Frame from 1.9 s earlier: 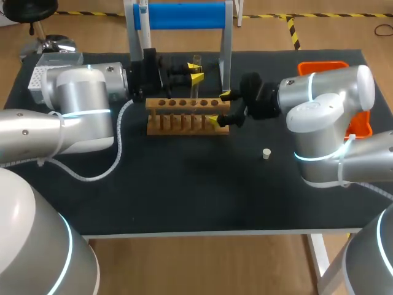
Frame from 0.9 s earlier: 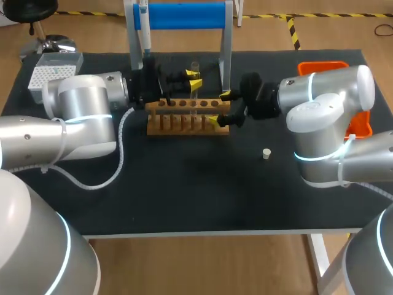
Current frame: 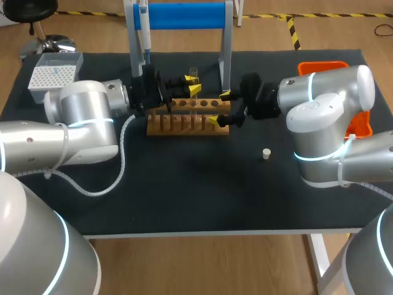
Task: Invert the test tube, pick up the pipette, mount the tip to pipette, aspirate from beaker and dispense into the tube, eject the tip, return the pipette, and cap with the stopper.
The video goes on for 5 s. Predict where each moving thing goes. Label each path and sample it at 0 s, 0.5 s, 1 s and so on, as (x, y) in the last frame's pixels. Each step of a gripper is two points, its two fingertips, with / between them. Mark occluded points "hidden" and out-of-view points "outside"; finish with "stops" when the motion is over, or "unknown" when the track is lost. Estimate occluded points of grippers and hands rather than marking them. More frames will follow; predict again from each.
robot's left gripper: (199, 81)/(201, 85) (199, 81)/(202, 90) (186, 71)/(191, 91) (155, 71)/(162, 90) (151, 71)/(159, 91) (94, 72)/(110, 88) (33, 77)/(57, 87) (21, 81)/(47, 89) (22, 81)/(48, 89) (21, 79)/(48, 87) (23, 75)/(50, 81)

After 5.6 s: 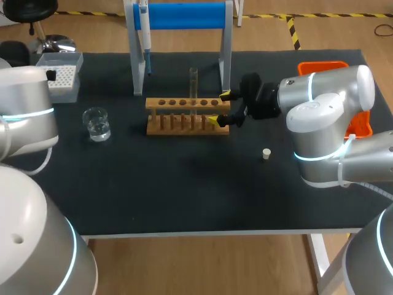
robot's left gripper: (25, 68)/(52, 72) (32, 68)/(59, 71) (41, 68)/(59, 70) (46, 68)/(58, 69) (46, 68)/(60, 69) (48, 67)/(60, 68) (48, 67)/(60, 68) (50, 66)/(61, 67) (51, 66)/(62, 67) (51, 67)/(62, 68) (54, 68)/(60, 68)

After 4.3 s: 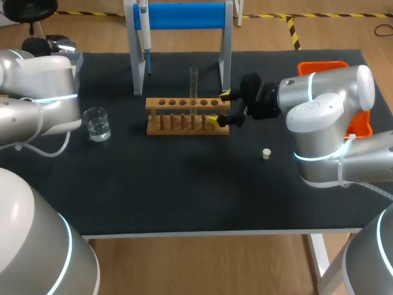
translucent blue pipette tip: hidden hidden hidden hidden hidden (84, 62) (83, 66) (97, 78) (123, 92) (148, 106) (159, 109)
robot's left gripper: (51, 67)/(62, 68) (54, 67)/(60, 68) (56, 68)/(58, 68) (54, 63)/(56, 63) (50, 51)/(52, 51) (66, 42)/(68, 42) (90, 60)/(92, 62) (80, 64)/(81, 65) (124, 86)/(124, 87) (157, 96)/(157, 98) (175, 103)/(175, 105)

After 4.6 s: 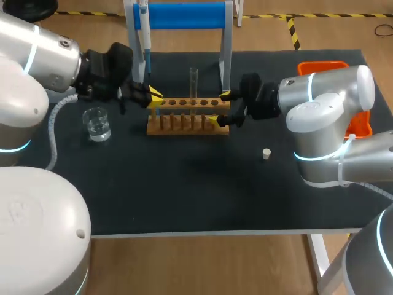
translucent blue pipette tip: (153, 109) (161, 109) (168, 110) (171, 110) (171, 110) (174, 110) (186, 113) (204, 116) (210, 116) stops
robot's left gripper: (161, 98)/(162, 100) (176, 102)/(177, 104) (177, 101)/(177, 103) (177, 101)/(178, 103) (177, 101)/(178, 103) (177, 102)/(177, 104) (192, 105)/(192, 107) (212, 109)/(212, 111) (220, 110)/(220, 112) stops
robot's right gripper: (208, 120)/(218, 100) (208, 120)/(218, 100) (209, 120)/(218, 101) (225, 135)/(227, 109) (241, 142)/(237, 115) (234, 143)/(229, 117) (228, 143)/(223, 116) (223, 142)/(218, 115) (219, 138)/(213, 113) (211, 135)/(205, 110) (205, 131)/(200, 110)

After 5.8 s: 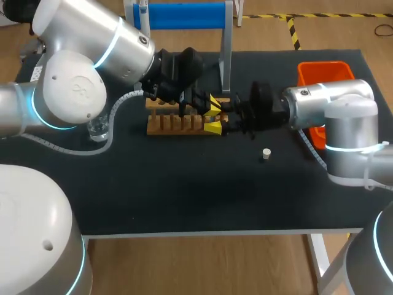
translucent blue pipette tip: (211, 116) (224, 120) (239, 124) (254, 128) (277, 137) (281, 139) stops
robot's left gripper: (219, 110)/(220, 112) (219, 109)/(219, 112) (219, 100)/(220, 122) (219, 97)/(220, 125) (219, 97)/(220, 125) (219, 97)/(220, 125) (219, 97)/(220, 125) (176, 77)/(185, 102) (128, 60)/(146, 80) (127, 60)/(146, 80) (117, 44)/(140, 60)
robot's right gripper: (202, 126)/(199, 115) (201, 122)/(200, 120) (210, 126)/(209, 125) (242, 132)/(241, 130) (264, 139)/(264, 138) (268, 141)/(267, 139) stops

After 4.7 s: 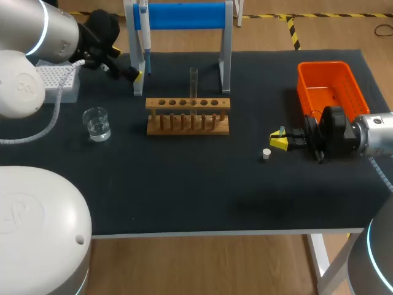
robot's left gripper: (121, 54)/(141, 73) (116, 37)/(141, 50) (127, 27)/(153, 38) (129, 22)/(156, 31) (129, 21)/(156, 28) (135, 18)/(162, 24) (137, 18)/(159, 21) (138, 17)/(155, 18) stops

